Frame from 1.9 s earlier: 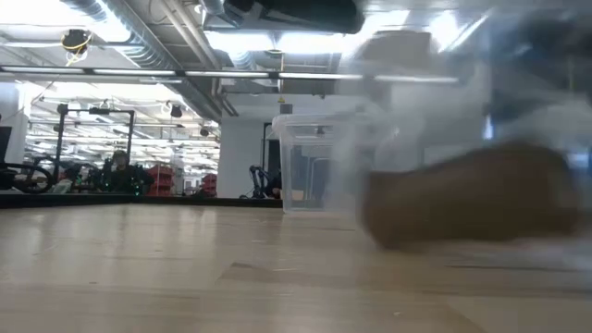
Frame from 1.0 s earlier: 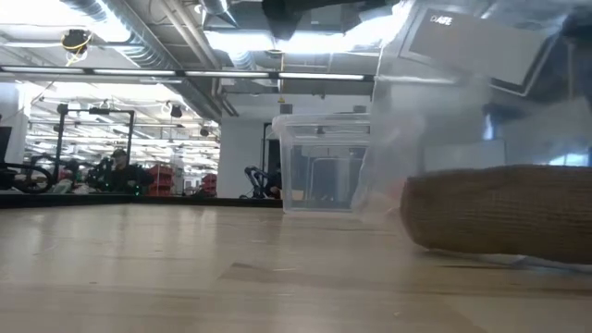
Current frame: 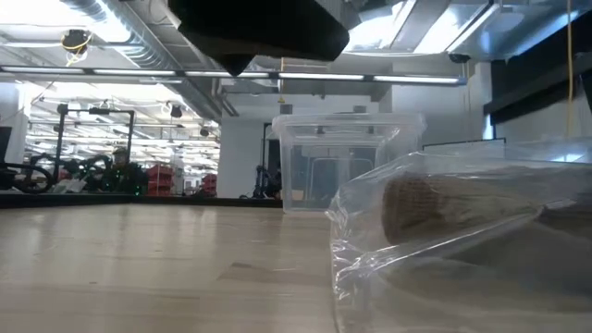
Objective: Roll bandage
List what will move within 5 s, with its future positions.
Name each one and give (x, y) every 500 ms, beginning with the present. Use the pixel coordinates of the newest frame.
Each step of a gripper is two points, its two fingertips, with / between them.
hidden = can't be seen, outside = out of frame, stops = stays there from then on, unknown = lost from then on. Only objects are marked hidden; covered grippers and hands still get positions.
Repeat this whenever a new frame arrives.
clear zip bag with brown bandage roll: (476, 236) (463, 240) (427, 240) (395, 216) (375, 177) (356, 139) (361, 143) (360, 148) (359, 159) (430, 183) (439, 190)
robot's left gripper: (336, 55)/outside (346, 66)/(335, 16) (354, 75)/(350, 32) (361, 37)/outside (331, 96)/(332, 85) (322, 148)/(322, 149) (326, 144)/(326, 144) (328, 143)/(328, 143) (325, 146)/(325, 146) (304, 165)/(304, 165) (295, 168)/(295, 168)
robot's right gripper: outside outside outside (560, 132)/(559, 132) (498, 77)/(498, 77) (480, 76)/(480, 76) outside (362, 87)/(358, 102) (394, 131)/(392, 133) (534, 184)/(523, 184) outside/(584, 204)

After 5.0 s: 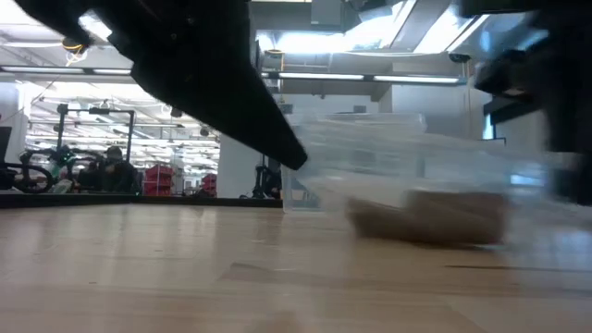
clear zip bag with brown bandage roll: (439, 190) (472, 220) stops
robot's left gripper: (295, 168)/(295, 168) (312, 119)/(310, 118) (288, 101)/(287, 105) (264, 118)/(265, 120) (263, 118)/(265, 121) (264, 117)/(266, 120) (262, 80)/(267, 76) (255, 126)/(266, 114) (263, 130)/(273, 118) (275, 129)/(285, 114) (278, 124)/(287, 109)
robot's right gripper: outside/(584, 204) outside/(538, 89) (386, 68)/(375, 66) (347, 108)/(348, 106) (348, 117)/(348, 118) (369, 116)/(370, 118) (413, 115)/(420, 123) (412, 127)/(419, 140) (406, 121)/(412, 136) (402, 121)/(409, 137) (401, 97)/(407, 115)

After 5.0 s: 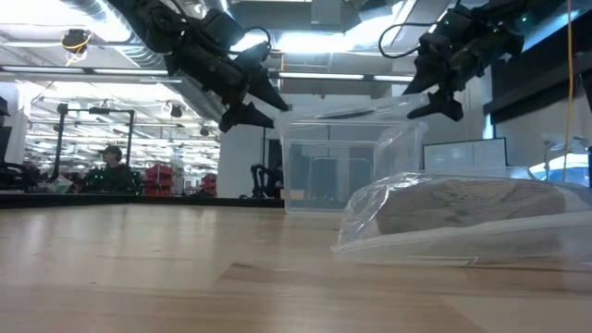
clear zip bag with brown bandage roll: (472, 220) (472, 220) (472, 220) (472, 220) (472, 220) (472, 220) (472, 220) (472, 220) (468, 220) (451, 203) (418, 161)
clear lid with black handle: (352, 111) (353, 83) (356, 28) (317, 52) (259, 130) (238, 159) (225, 181) (219, 197) stops
robot's left gripper: (278, 124)/(287, 109) (287, 113)/(294, 97) (261, 33)/(264, 14) (235, 24)/(235, 3) (222, 38)/(222, 19) (221, 39)/(220, 21) (220, 37)/(218, 17) (220, 43)/(218, 22) (219, 49)/(218, 29) (220, 47)/(216, 28) (208, 44)/(207, 25)
robot's right gripper: (401, 97)/(407, 115) (385, 78)/(386, 86) (387, 8)/(387, 9) (367, 22)/(367, 22) (298, 130)/(298, 130) (291, 177)/(290, 166) (338, 148)/(325, 133) outside/(564, 67) outside/(544, 194) (525, 79)/(511, 78) outside

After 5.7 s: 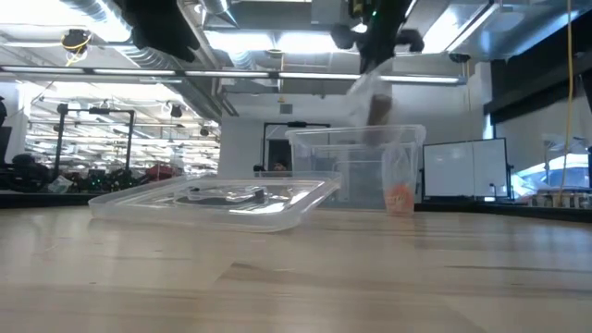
clear zip bag with brown bandage roll: (372, 104) (351, 126) (363, 141) (366, 145) (362, 156) (357, 166) (354, 173) stops
clear bag with orange items: (399, 177) (399, 177) (399, 177) (397, 177) (393, 177) (390, 177) stops
robot's left gripper: (195, 59)/(199, 48) (195, 59)/(199, 48) (195, 59)/(200, 48) (195, 59)/(200, 48) (195, 59)/(200, 48) (196, 59)/(200, 48) (194, 60)/(198, 49) (195, 60)/(197, 49) (198, 71)/(201, 64) (182, 88)/(184, 82) (139, 143)/(146, 138)
robot's right gripper: (363, 72)/(365, 72) (371, 95)/(373, 95) (374, 97)/(376, 98) (370, 106)/(373, 107) (369, 125)/(372, 126) (360, 116)/(379, 120) (318, 94)/(335, 98) (306, 140)/(321, 143) (342, 154)/(357, 150) (336, 88)/(347, 86) (324, 81)/(332, 81)

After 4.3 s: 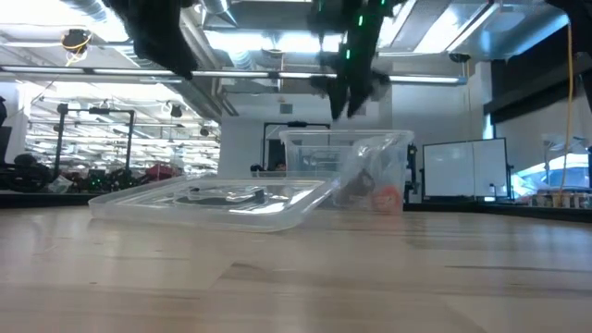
clear lid with black handle: (217, 200) (217, 200) (217, 200) (218, 200) (220, 190) (220, 174) (231, 109) (208, 97) hidden hidden hidden
robot's left gripper: (194, 77)/(198, 70) (155, 120)/(160, 114) (136, 149)/(143, 146) (131, 184)/(136, 180) (140, 198)/(143, 188) (147, 190)/(148, 176) (120, 82)/(105, 49) (165, 44)/(156, 17) (168, 32)/(159, 16) outside outside
robot's right gripper: (337, 122)/(350, 119) (332, 64)/(339, 63) (306, 133)/(324, 145) (326, 177)/(346, 193) (302, 182)/(322, 200) (290, 163)/(302, 174) (313, 126)/(314, 125) (295, 86)/(296, 90) outside outside outside

